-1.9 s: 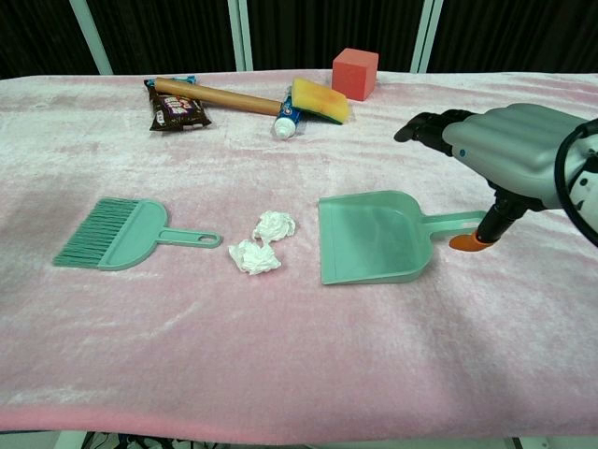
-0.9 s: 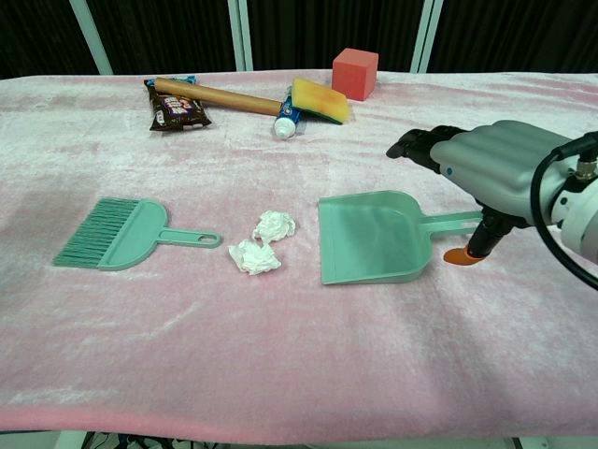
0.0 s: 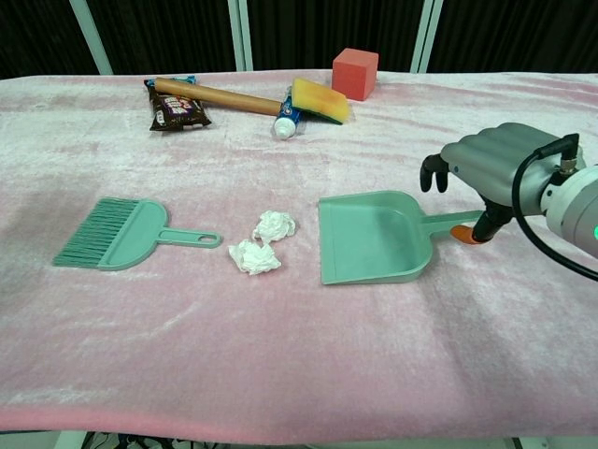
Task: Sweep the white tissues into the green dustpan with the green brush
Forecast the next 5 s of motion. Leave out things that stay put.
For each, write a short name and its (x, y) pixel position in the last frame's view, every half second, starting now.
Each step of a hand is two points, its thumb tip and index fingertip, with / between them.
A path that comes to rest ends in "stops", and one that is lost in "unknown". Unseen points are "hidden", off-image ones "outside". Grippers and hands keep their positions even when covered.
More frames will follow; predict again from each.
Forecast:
green brush: (125, 235) (125, 235) (125, 235) (125, 235) (125, 235) (125, 235) (125, 235) (125, 235) (126, 234) (149, 228) (207, 223)
green dustpan: (383, 236) (383, 236) (383, 235) (381, 231) (380, 222) (384, 217) (388, 217) (394, 214) (399, 216) (397, 217) (397, 232)
left robot hand: outside outside outside outside (21, 167)/(37, 108) (87, 201)/(98, 155) (146, 241)/(153, 207) (176, 248)/(177, 221) (184, 246)/(176, 227) (205, 231)/(194, 211) (262, 203)/(247, 189)
right robot hand: (452, 230)/(425, 190) (456, 236)/(435, 202) (459, 238)/(444, 212) (458, 231)/(444, 208) (458, 220)/(444, 198) (460, 214)/(447, 192) (462, 213)/(450, 192) (470, 211)/(458, 190) (474, 212)/(462, 191) (472, 210)/(460, 189) (474, 223)/(460, 201)

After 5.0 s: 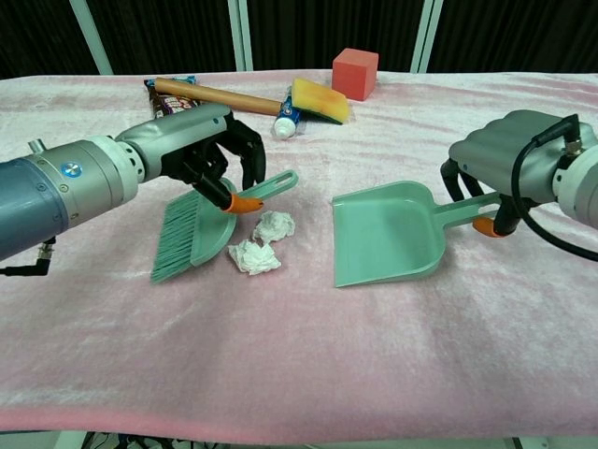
green brush: (207, 223) (251, 225) (270, 224) (323, 206) (314, 193) (308, 218) (358, 225) (401, 198) (374, 164) (354, 198) (390, 208)
green dustpan: (397, 232) (397, 236) (395, 237) (397, 238) (396, 242) (394, 245) (395, 248) (393, 250) (392, 253) (394, 256) (386, 262)
crumpled white tissue: (274, 226) (274, 226) hidden hidden (337, 218) (338, 220) hidden hidden (337, 229) hidden hidden
crumpled white tissue: (254, 257) (255, 258) (261, 260) (293, 262) (308, 266) (309, 268) hidden (368, 252) (353, 261) (352, 264) (369, 272)
left robot hand: (262, 203)/(247, 189) (304, 204)/(290, 191) (322, 202)/(308, 189) (376, 179)/(359, 168) (366, 165)/(349, 154) (360, 189)/(343, 178) (414, 194)/(393, 183) (460, 164)/(436, 154) (429, 126)/(405, 117) (405, 163)/(385, 154) (447, 174)/(423, 164)
right robot hand: (474, 223)/(460, 201) (474, 227)/(460, 205) (471, 231)/(457, 207) (473, 233)/(460, 209) (473, 237)/(459, 214) (472, 242)/(458, 218) (473, 245)/(459, 221) (472, 248)/(458, 223) (471, 251)/(457, 227) (472, 255)/(458, 231) (466, 264)/(451, 238)

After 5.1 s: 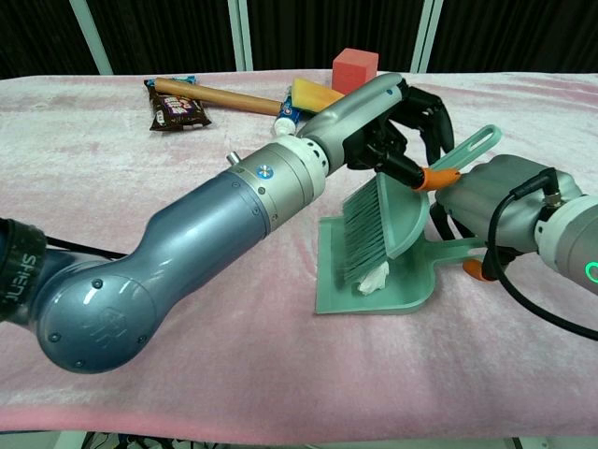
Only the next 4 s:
green brush: (400, 209) (407, 184) (348, 130) (286, 113) (224, 132) (135, 186) (74, 220) (67, 228) (74, 233)
green dustpan: (384, 263) (384, 263) (393, 249) (399, 250) stops
crumpled white tissue: (373, 274) (376, 273) (380, 264) (386, 266) stops
left robot hand: (459, 174)/(434, 164) (467, 149)/(441, 138) (402, 90)/(381, 80) (336, 77)/(316, 66) (276, 110)/(261, 96) (196, 185)/(186, 166) (136, 221)/(129, 203) (120, 228)/(116, 210) outside
right robot hand: (464, 266)/(448, 239) (463, 264)/(448, 239) (471, 248)/(457, 224) (481, 251)/(453, 211) (498, 245)/(446, 178) (516, 228)/(460, 155) (515, 228)/(458, 155) (511, 235)/(453, 162) outside

